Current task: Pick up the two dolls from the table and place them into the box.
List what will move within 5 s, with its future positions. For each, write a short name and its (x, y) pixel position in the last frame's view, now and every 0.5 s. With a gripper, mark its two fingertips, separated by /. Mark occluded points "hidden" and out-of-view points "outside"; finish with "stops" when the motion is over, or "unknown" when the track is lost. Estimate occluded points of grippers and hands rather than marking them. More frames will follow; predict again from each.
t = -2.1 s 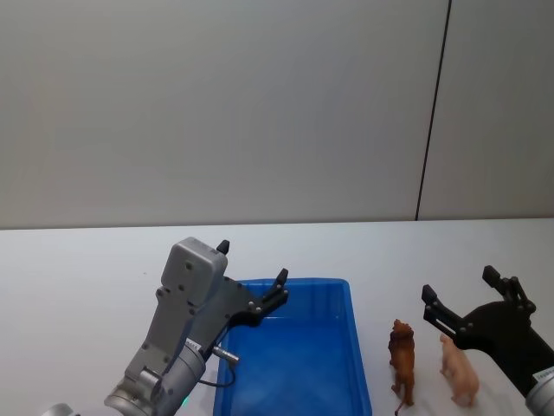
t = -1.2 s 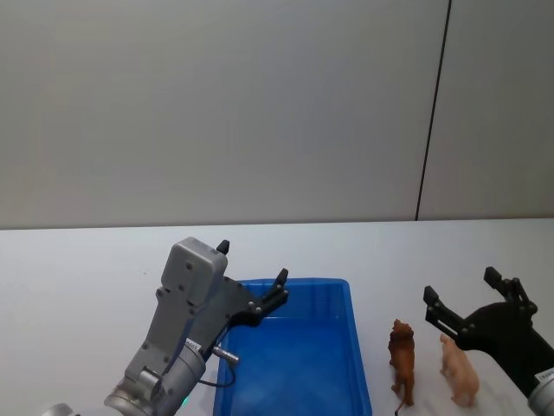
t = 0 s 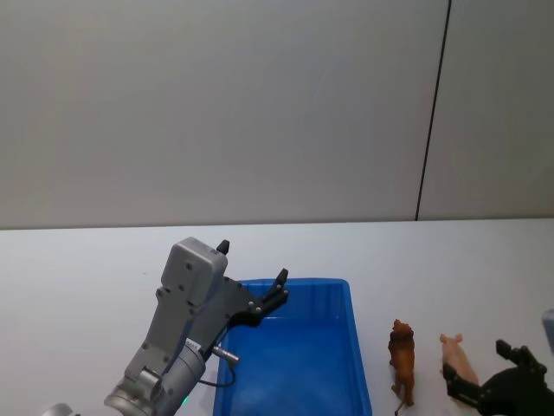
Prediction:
pink toy pig: (460, 369) (460, 369) (460, 369) (463, 357) (458, 325) (424, 286) (367, 299) (314, 365) stops
robot's right gripper: (446, 369)/(496, 346) (439, 384)/(488, 362) (442, 390)/(481, 373) (455, 382)/(473, 375) (455, 346)/(474, 339) (418, 302)/(436, 293) (350, 304)/(366, 293) (307, 323)/(335, 304) (324, 319)/(367, 292) (374, 332)/(420, 309) (392, 359)/(438, 339)

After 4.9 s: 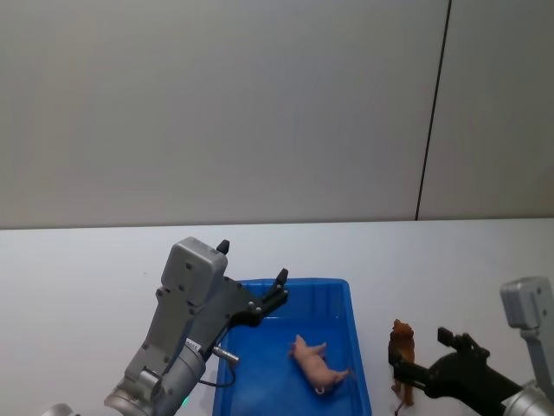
brown toy lion: (403, 361) (403, 361) (403, 361) (402, 353) (409, 329) (402, 292) (355, 292) (300, 362) (266, 406) stops
robot's left gripper: (225, 244)/(280, 271) (225, 244)/(280, 271) (225, 244)/(280, 271) (225, 244)/(280, 271) (225, 244)/(280, 271) (225, 244)/(280, 271) (225, 244)/(280, 271) (225, 244)/(280, 271) (225, 244)/(280, 271) (225, 244)/(280, 271) (209, 248)/(264, 276)
robot's right gripper: (391, 354)/(438, 334) (388, 372)/(433, 354) (380, 378)/(421, 364) (391, 370)/(412, 364) (405, 348)/(420, 344) (398, 310)/(413, 304) (350, 298)/(363, 291) (309, 309)/(339, 293) (335, 306)/(378, 283) (386, 312)/(430, 290) (406, 316)/(450, 295)

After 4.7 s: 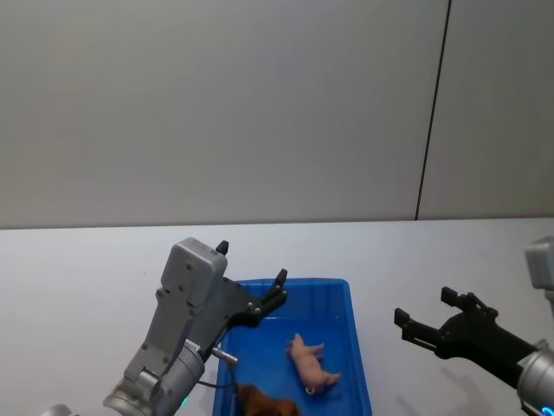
blue toy duck: hidden hidden (166, 374) (166, 374) (166, 374) (166, 374) (166, 374) (165, 373) (168, 356) (203, 316) (238, 319)
robot's left gripper: (224, 244)/(279, 272) (190, 253)/(246, 281) (154, 283)/(208, 308) (144, 311)/(195, 338) (144, 331)/(192, 360) (151, 344)/(196, 374) (149, 351)/(193, 380) (152, 353)/(186, 377) (159, 342)/(180, 357) (186, 289)/(204, 302) (254, 262)/(277, 282)
robot's right gripper: (397, 314)/(441, 293) (409, 317)/(454, 296) (413, 318)/(457, 297) stops

